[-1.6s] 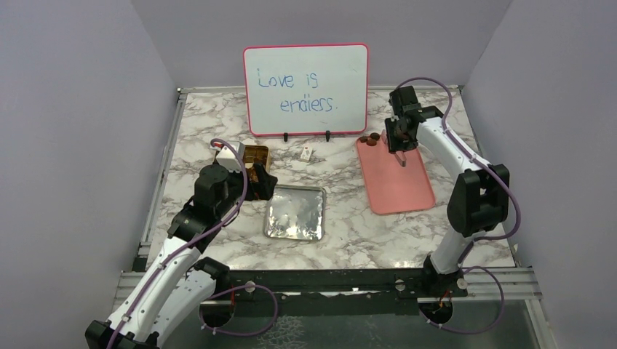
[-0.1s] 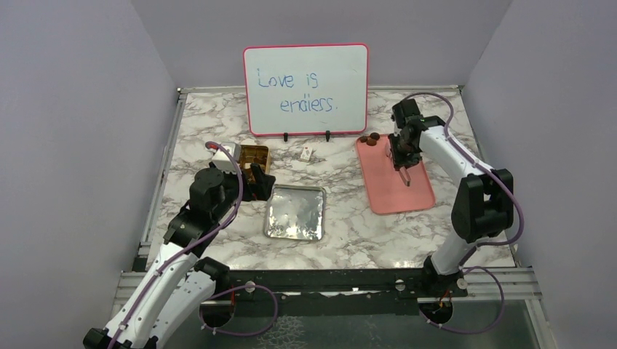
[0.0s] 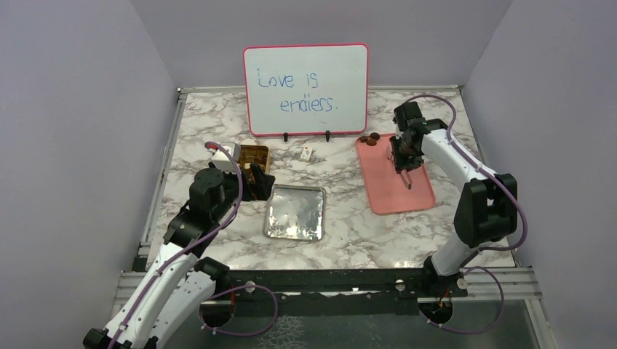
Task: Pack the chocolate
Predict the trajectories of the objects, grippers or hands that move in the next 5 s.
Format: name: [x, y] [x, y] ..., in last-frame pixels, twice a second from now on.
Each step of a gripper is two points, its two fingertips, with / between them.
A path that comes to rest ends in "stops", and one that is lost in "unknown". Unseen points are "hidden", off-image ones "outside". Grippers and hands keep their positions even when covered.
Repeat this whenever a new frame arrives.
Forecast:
pink-tipped metal tongs: [399, 168] [392, 172] [385, 175] [366, 171] [316, 164] [275, 163] [273, 164] [277, 163] [280, 167] [290, 166] [303, 162]
robot's left gripper: [246, 173]/[273, 176] [240, 172]/[268, 173] [229, 169]/[257, 169] [220, 169]/[249, 167] [206, 169]/[236, 165] [199, 170]/[229, 164] [199, 171]/[230, 164] [206, 173]/[236, 166] [203, 173]/[233, 166] [203, 173]/[233, 166] [234, 168]/[258, 161]
robot's right gripper: [399, 171]/[405, 170] [393, 177]/[398, 176] [384, 177]/[390, 176] [373, 177]/[378, 175] [314, 171]/[319, 169] [271, 168]/[276, 166] [277, 174]/[282, 171] [284, 173]/[290, 169] [285, 176]/[290, 171] [287, 174]/[291, 169] [308, 172]/[314, 166]

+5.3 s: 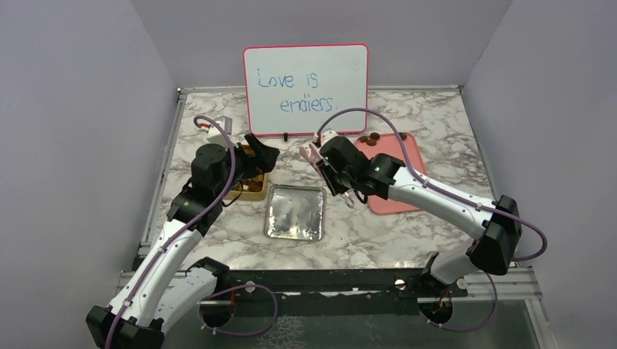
pink-tipped metal tongs: [324, 172] [340, 185] [354, 197] [348, 194] [341, 191] [334, 188] [355, 170] [379, 150] [382, 142] [374, 142] [372, 144]
robot's left gripper: [254, 154]/[277, 149] [248, 166]/[273, 165] [245, 164]/[271, 164] [256, 168]/[279, 166] [285, 155]/[305, 151] [293, 170]/[314, 166] [285, 160]/[308, 157] [263, 173]/[288, 175] stops
robot's right gripper: [329, 184]/[336, 180] [348, 211]/[356, 208] [346, 214]/[357, 211] [351, 214]/[358, 212] [338, 205]/[345, 201] [334, 193]/[341, 189] [345, 182]/[353, 179] [382, 150]/[391, 149] [380, 145]/[389, 144] [374, 147]/[381, 146] [373, 148]/[380, 147]

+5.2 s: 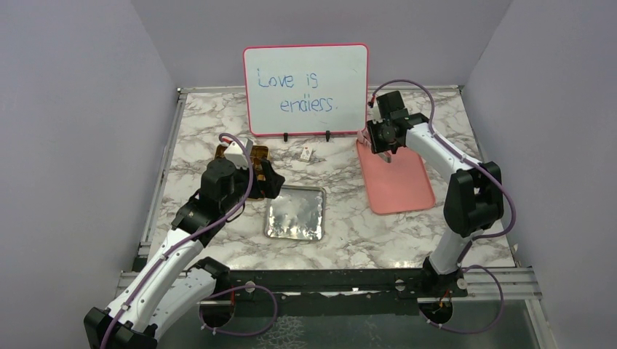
pink-tipped metal tongs: [373, 146] [373, 148] [370, 146] [338, 144] [286, 150] [271, 155] [265, 157] [266, 157] [289, 159] [346, 155] [375, 148]
dark oval chocolate: [363, 139] [363, 140] [359, 136] [323, 133] [269, 138] [254, 146] [247, 148] stops
robot's left gripper: [257, 174]/[283, 177] [257, 174]/[283, 177] [250, 171]/[277, 174] [231, 167]/[259, 166] [215, 163]/[243, 161] [211, 167]/[240, 166] [210, 168]/[238, 167] [210, 169]/[239, 167] [218, 172]/[246, 170] [227, 174]/[257, 173] [230, 175]/[259, 175]
robot's right gripper: [374, 151]/[381, 149] [375, 153]/[381, 152] [374, 151]/[379, 150] [344, 153]/[349, 151] [288, 157]/[292, 155] [265, 164]/[269, 161] [266, 164]/[271, 160] [266, 163]/[273, 159] [286, 164]/[293, 159] [347, 162]/[355, 160] [382, 150]/[390, 149]

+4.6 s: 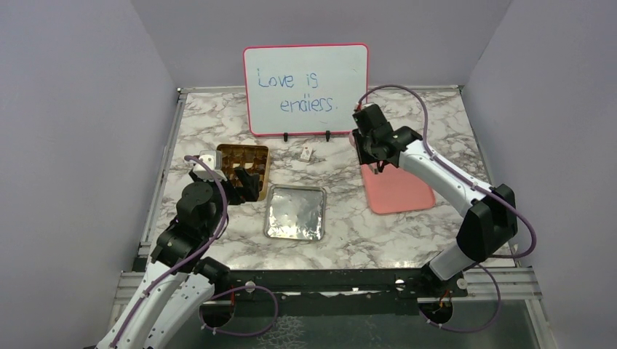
pink-tipped metal tongs: [364, 152] [379, 147] [381, 147] [381, 148] [381, 148] [381, 148] [385, 146] [377, 152] [319, 157] [260, 152] [255, 157]
round brown chocolate: hidden [375, 136] [375, 136] [375, 136] [375, 136] [375, 136] [379, 134] [367, 138] [301, 142] [241, 139] [237, 146]
robot's left gripper: [228, 175]/[258, 174] [230, 175]/[259, 175] [230, 175]/[259, 176] [230, 175]/[259, 176] [230, 175]/[259, 176] [230, 175]/[259, 176] [229, 175]/[258, 176] [225, 174]/[255, 174] [212, 173]/[242, 171] [198, 176]/[228, 171] [197, 176]/[227, 171]
robot's right gripper: [362, 158]/[370, 156] [383, 150]/[391, 149] [380, 150]/[389, 150] [381, 150]/[389, 150] [380, 150]/[388, 150] [382, 151]/[388, 150] [387, 150]/[393, 150] [379, 155]/[385, 154] [322, 163]/[327, 161] [261, 157]/[266, 154] [257, 165]/[264, 161]

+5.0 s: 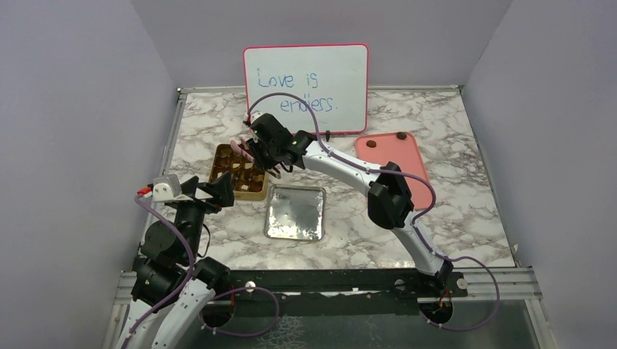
pink-tipped metal tongs: [255, 157] [254, 159] [264, 155] [315, 154] [349, 153] [376, 151] [382, 154] [383, 157] [385, 162] stops
robot's left gripper: [197, 176]/[227, 171] [197, 176]/[228, 171] [198, 176]/[228, 171] [213, 173]/[243, 170] [221, 173]/[251, 173] stops
robot's right gripper: [257, 165]/[264, 161] [257, 165]/[264, 160] [264, 161]/[271, 157] [311, 164]/[319, 159] [368, 155]/[377, 153] [381, 154]/[390, 153] [376, 158]/[386, 156] [380, 161]/[387, 160] [384, 167]/[392, 166] stops

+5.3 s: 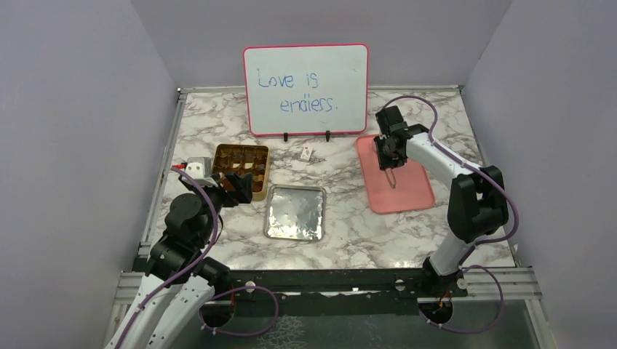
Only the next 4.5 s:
pink-tipped metal tongs: [385, 167] [387, 166] [369, 163] [348, 158] [365, 156] [372, 157] [371, 160] [372, 160] [373, 154] [336, 149]
brown oval chocolate: hidden hidden hidden hidden [362, 145] [362, 145] [363, 146] [365, 144] [365, 134] [324, 128]
robot's right gripper: [384, 168]/[390, 167] [385, 167]/[391, 166] [383, 166]/[388, 165] [351, 163]/[357, 161] [371, 159]/[379, 158] [372, 161]/[381, 159] [370, 163]/[379, 161] [371, 163]/[377, 162] [375, 160]/[381, 159] [347, 161]/[352, 159]

